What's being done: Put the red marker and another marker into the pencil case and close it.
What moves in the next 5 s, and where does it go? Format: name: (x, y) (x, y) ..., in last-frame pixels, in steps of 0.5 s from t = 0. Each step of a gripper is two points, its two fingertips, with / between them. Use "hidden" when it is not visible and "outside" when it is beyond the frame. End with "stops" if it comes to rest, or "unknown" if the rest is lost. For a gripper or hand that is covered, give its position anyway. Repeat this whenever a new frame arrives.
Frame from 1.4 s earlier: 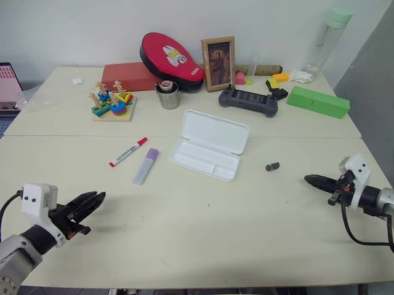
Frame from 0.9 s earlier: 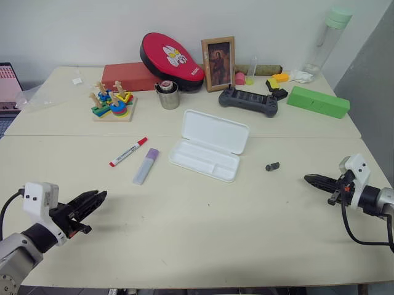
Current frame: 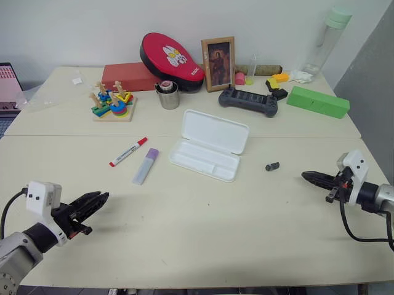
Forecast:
white plastic pencil case: (209, 146) (209, 146) (209, 146) (209, 146) (206, 147) (204, 148) (204, 154) (204, 163) (201, 176) (202, 190) (201, 193)
left gripper: (101, 192)/(110, 193) (105, 191)/(113, 195) (109, 191)/(116, 196) (112, 191)/(118, 198) (108, 187)/(115, 194) (105, 183)/(112, 190) (105, 181)/(112, 188) (110, 180)/(116, 187) (111, 177)/(117, 184) stops
right gripper: (302, 173)/(302, 175) (276, 169)/(275, 179) (250, 166)/(248, 183) (229, 165)/(227, 189) (226, 170)/(225, 186) (223, 175)/(222, 183) (225, 184)/(225, 189) (228, 197)/(228, 204) (229, 210)/(229, 216) (229, 219)/(230, 228) (226, 204)/(231, 228)

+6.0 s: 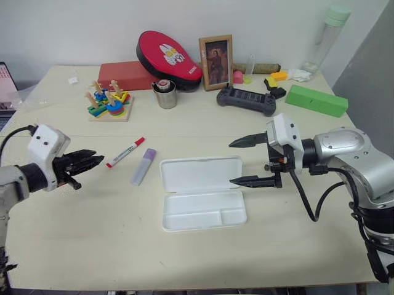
red and white marker: (127, 152) (124, 153) (122, 152) (124, 151) (124, 151) (124, 151) (125, 152) (126, 150) (148, 138) (179, 163) (196, 189)
left gripper: (97, 152)/(104, 157) (113, 148)/(120, 152) (120, 149)/(127, 152) (121, 147)/(129, 152) (119, 145)/(134, 156) (119, 145)/(136, 157) (122, 148)/(132, 154) (124, 147)/(131, 151) (146, 135)/(152, 141) (175, 160)/(180, 167) (194, 186)/(197, 194)
right gripper: (228, 146)/(230, 181) (228, 134)/(225, 167) (228, 128)/(224, 161) (228, 127)/(223, 160) (229, 128)/(224, 161) (229, 128)/(223, 162) (229, 127)/(223, 161) (229, 126)/(224, 160) (235, 131)/(231, 165) (240, 136)/(238, 169) (241, 135)/(239, 169)

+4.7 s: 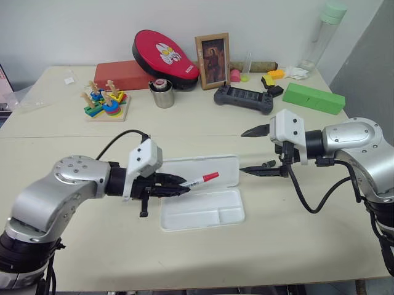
red and white marker: (190, 184) (199, 193) (201, 203) stops
purple highlighter: (143, 167) (143, 167) (143, 167) (143, 167) (143, 167) (143, 167) (143, 166) (138, 162) (134, 157) (135, 149) (162, 153)
left gripper: (187, 181)/(190, 189) (198, 190)/(201, 197) (200, 188)/(203, 207) (180, 141)/(191, 170) (133, 129)/(157, 145) (126, 143)/(150, 154) (136, 153)/(156, 162) (135, 151)/(151, 159) (134, 149)/(147, 155) (137, 141)/(149, 148) (169, 143)/(178, 155)
right gripper: (241, 136)/(239, 169) (241, 135)/(239, 168) (241, 135)/(239, 168) (237, 134)/(238, 170) (231, 136)/(236, 173) (232, 138)/(237, 175) (236, 146)/(242, 181) (235, 145)/(240, 181) (234, 145)/(239, 180) (235, 145)/(239, 180) (238, 149)/(245, 184)

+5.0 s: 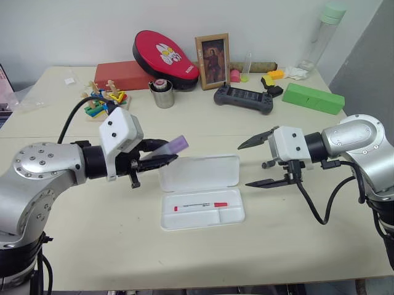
purple highlighter: (162, 153) (180, 192) (188, 210) (190, 215) (191, 219) stops
left gripper: (169, 143)/(178, 155) (188, 183)/(194, 198) (197, 203)/(201, 218) (200, 206)/(202, 221) (201, 200)/(202, 224) (194, 180)/(197, 214) (176, 152)/(183, 190) (191, 138)/(198, 177) (211, 132)/(217, 172) stops
right gripper: (238, 149)/(245, 184) (238, 149)/(245, 184) (238, 148)/(245, 184) (238, 146)/(244, 182) (238, 145)/(244, 181) (240, 145)/(246, 180) (247, 144)/(251, 178) (255, 147)/(257, 176) (263, 149)/(262, 175) (264, 151)/(262, 174) (265, 158)/(263, 169)

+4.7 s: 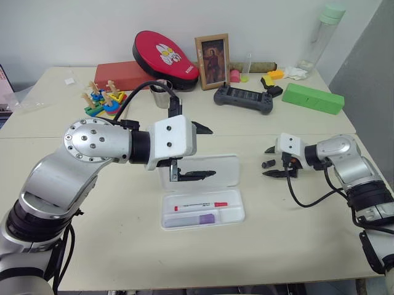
small dark grey cylinder: (270, 165) (267, 162) (261, 168) (243, 185) (232, 202) (231, 213) stops
left gripper: (213, 133)/(216, 172) (214, 132)/(217, 172) (209, 135)/(214, 175) (206, 133)/(212, 171) (204, 129)/(209, 166) (201, 125)/(207, 161) (201, 122)/(207, 159) (181, 114)/(193, 145) (166, 112)/(181, 140) (158, 116)/(171, 137) (158, 123)/(165, 134)
right gripper: (264, 152)/(262, 173) (265, 161)/(263, 165) (258, 166)/(256, 171) (241, 184)/(239, 190) (229, 199)/(228, 206) (228, 203)/(229, 217) (226, 183)/(228, 210) (233, 159)/(233, 184) (236, 152)/(236, 162) (238, 150)/(238, 153) (240, 150)/(240, 153)

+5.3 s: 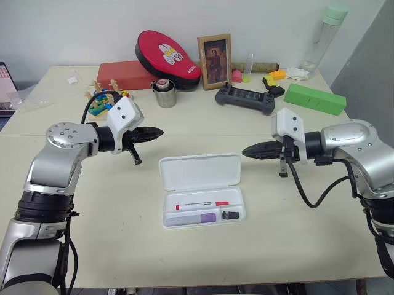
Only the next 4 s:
white plastic pencil case: (201, 193) (201, 193) (201, 193) (202, 201) (203, 210) stops
left gripper: (161, 130)/(164, 133) (175, 144)/(177, 147) (180, 155)/(181, 159) (188, 172)/(188, 175) (196, 191)/(195, 193) (201, 205)/(201, 208) (203, 196)/(203, 199) (168, 163)/(170, 166) (124, 165)/(127, 166)
right gripper: (242, 151)/(242, 154) (267, 156)/(267, 159) (267, 155)/(267, 157) (266, 157)/(266, 159) (265, 159)/(265, 161) (265, 159)/(265, 161) (264, 158)/(264, 161) (259, 157)/(259, 159) (268, 159)/(268, 161)

